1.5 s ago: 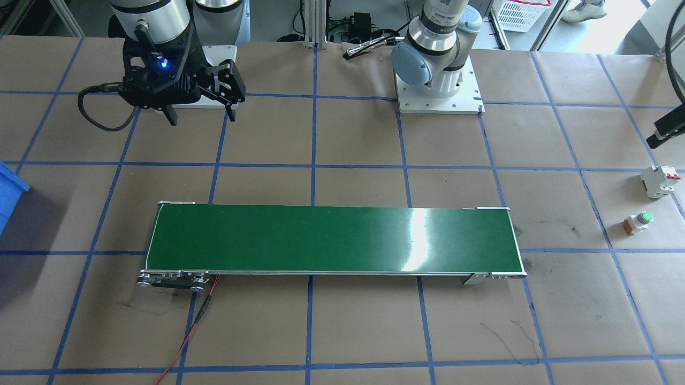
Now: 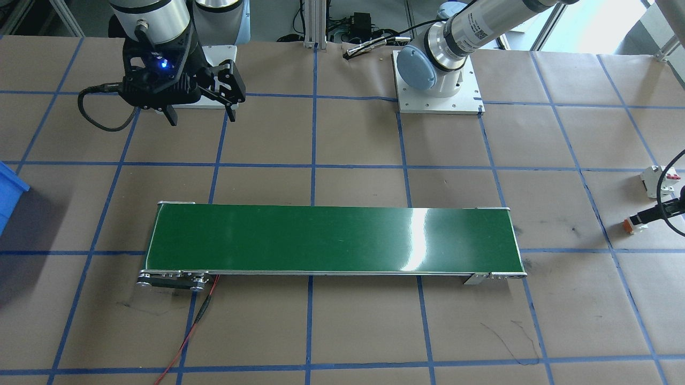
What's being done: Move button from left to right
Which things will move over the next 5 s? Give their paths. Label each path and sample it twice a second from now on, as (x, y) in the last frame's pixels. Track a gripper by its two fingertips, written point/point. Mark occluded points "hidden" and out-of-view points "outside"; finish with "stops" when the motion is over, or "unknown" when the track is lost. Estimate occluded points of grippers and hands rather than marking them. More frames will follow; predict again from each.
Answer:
green push button with white and orange body: (638, 224) (638, 224) (638, 223) (640, 221) (633, 222) (599, 232) (565, 243) (536, 243) (508, 241) (483, 239) (462, 238)
right gripper: (633, 224)/(676, 221) (628, 225)/(670, 224) (624, 226)/(664, 226) (629, 222)/(660, 222) (623, 222)/(649, 222) (588, 231)/(614, 231) (554, 240)/(580, 240) (527, 239)/(551, 240) (502, 236)/(524, 238) (493, 217)/(521, 220) (497, 186)/(539, 188)

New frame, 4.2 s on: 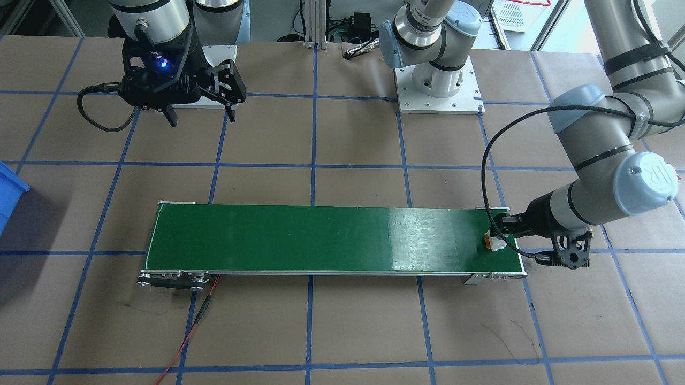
green push button with white and orange body: (496, 240) (474, 238) (452, 237) (431, 236) (408, 236) (386, 236) (361, 236) (337, 236) (313, 236) (289, 237) (263, 237)
left gripper: (173, 126)/(232, 122) (174, 127)/(233, 123) (174, 129)/(233, 124) (175, 140)/(234, 136) (176, 180)/(235, 176) (178, 218)/(236, 215) (198, 220)/(254, 217) (217, 221)/(272, 219) (235, 224)/(288, 223) (238, 230)/(285, 229) (229, 237)/(269, 236)
right gripper: (491, 234)/(512, 237) (495, 204)/(529, 206) (499, 173)/(546, 175) (502, 151)/(559, 152) (504, 151)/(560, 151) (505, 151)/(561, 151) (505, 150)/(560, 150) (505, 149)/(559, 149) (506, 150)/(560, 150) (508, 153)/(562, 152) (510, 156)/(563, 155)

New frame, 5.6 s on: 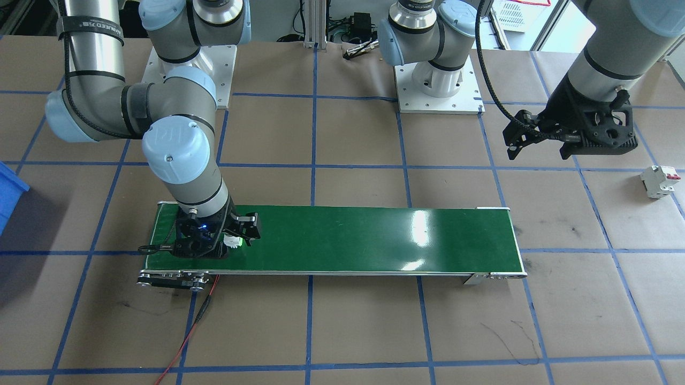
green push button with white and orange body: (233, 237) (166, 241) (100, 244) hidden hidden hidden hidden hidden hidden hidden hidden
left gripper: (219, 245)/(249, 244) (153, 248)/(182, 246) (86, 251)/(115, 249) outside outside outside outside outside outside (44, 119)/(111, 115) (75, 117)/(140, 117)
right gripper: (512, 159)/(565, 158) (515, 154)/(568, 152) (519, 149)/(571, 146) (527, 140)/(582, 135) (530, 131)/(587, 126) (523, 126)/(583, 122) (503, 127)/(562, 126) (483, 127)/(542, 129) (474, 116)/(534, 119) (465, 105)/(526, 109) (446, 92)/(507, 98)

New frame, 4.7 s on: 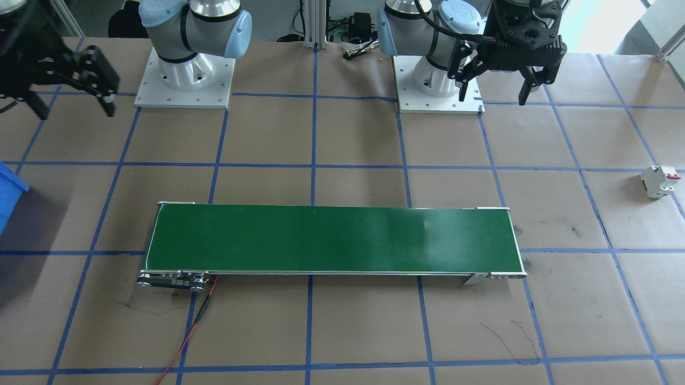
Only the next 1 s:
left gripper: (44, 119)/(111, 115) (98, 117)/(162, 118) (152, 114)/(213, 120)
right gripper: (461, 101)/(522, 105) (435, 85)/(495, 92) (409, 70)/(469, 80)

